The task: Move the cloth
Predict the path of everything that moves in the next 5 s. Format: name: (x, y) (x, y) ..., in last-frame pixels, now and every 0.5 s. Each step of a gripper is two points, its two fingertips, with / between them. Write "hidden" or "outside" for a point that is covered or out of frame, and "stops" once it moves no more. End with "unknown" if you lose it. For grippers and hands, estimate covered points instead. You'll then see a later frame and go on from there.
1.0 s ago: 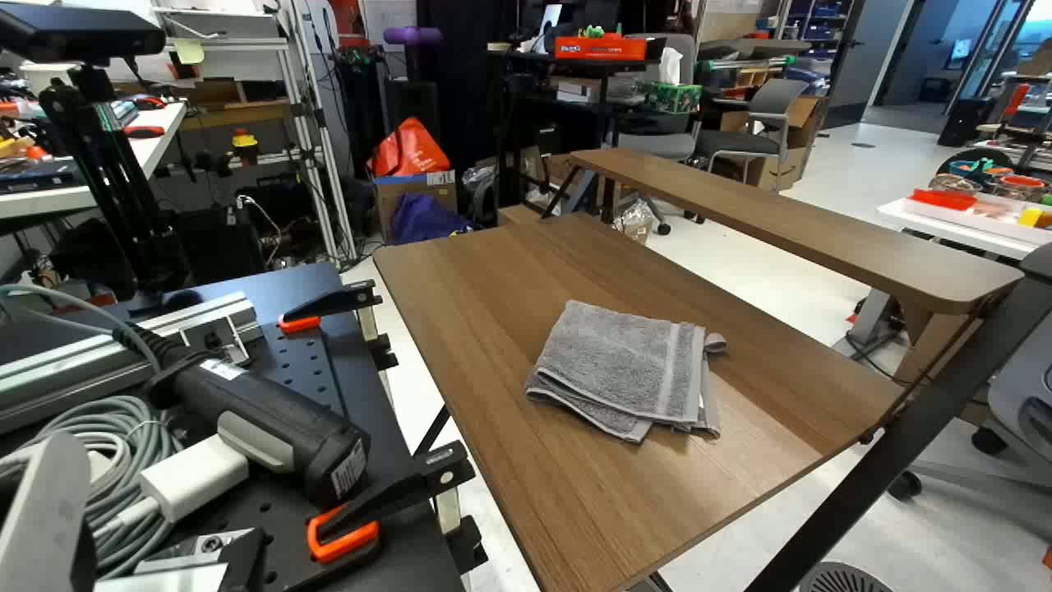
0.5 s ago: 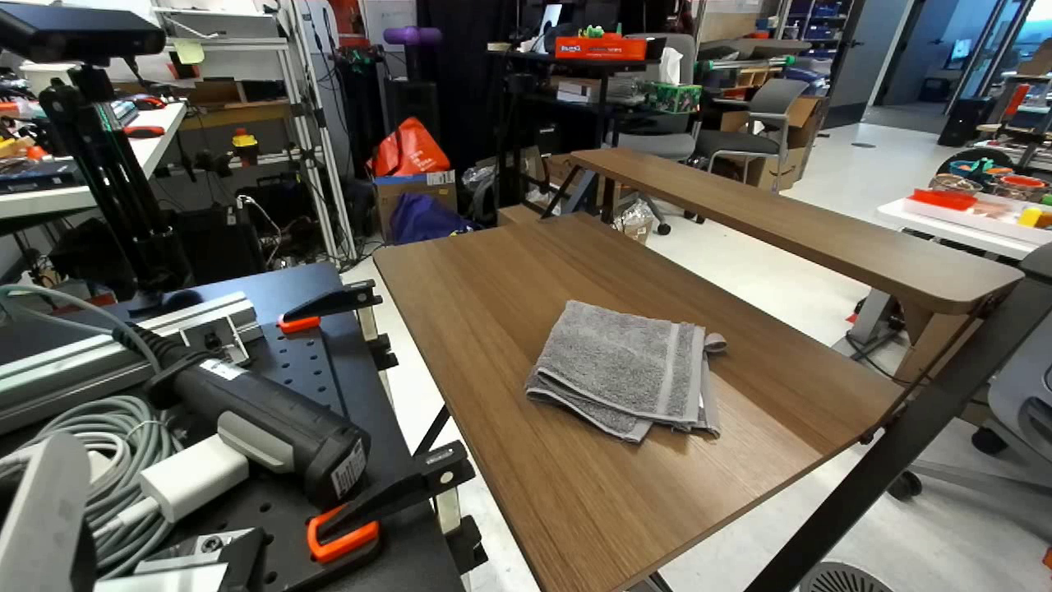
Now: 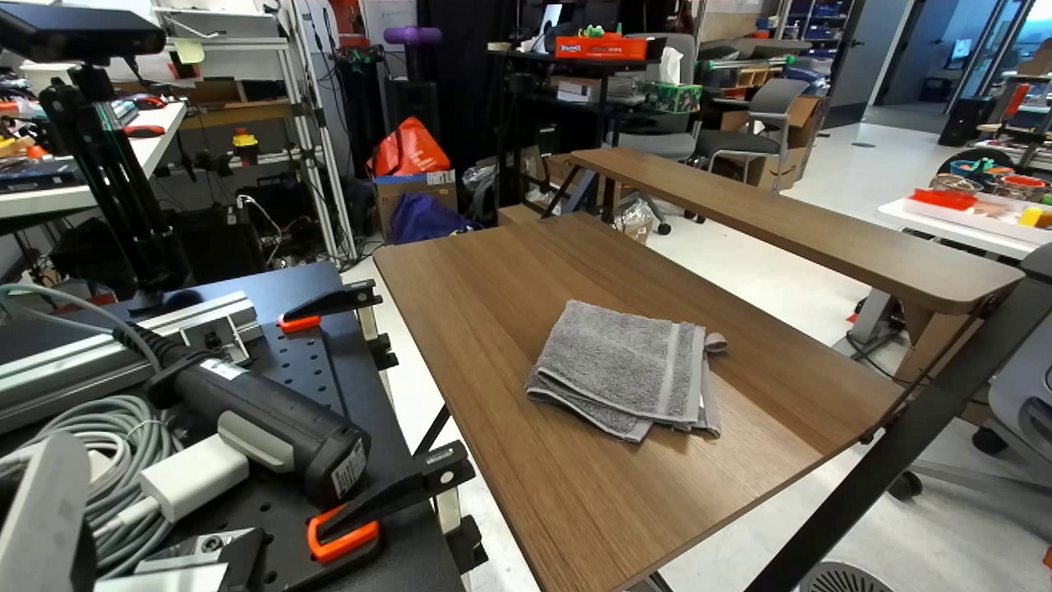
folded gray cloth: (625, 368) (625, 368) (625, 368) (625, 368) (625, 368) (625, 368) (625, 368) (625, 368) (614, 349) (594, 312) (567, 282)
gripper: outside outside (458, 187)/(505, 153) (529, 306)/(578, 260) (593, 347)/(628, 302) (582, 343)/(612, 300) (597, 360)/(642, 326) (593, 365)/(638, 335) (606, 386)/(647, 352) (584, 333)/(613, 302) (560, 294)/(579, 266)

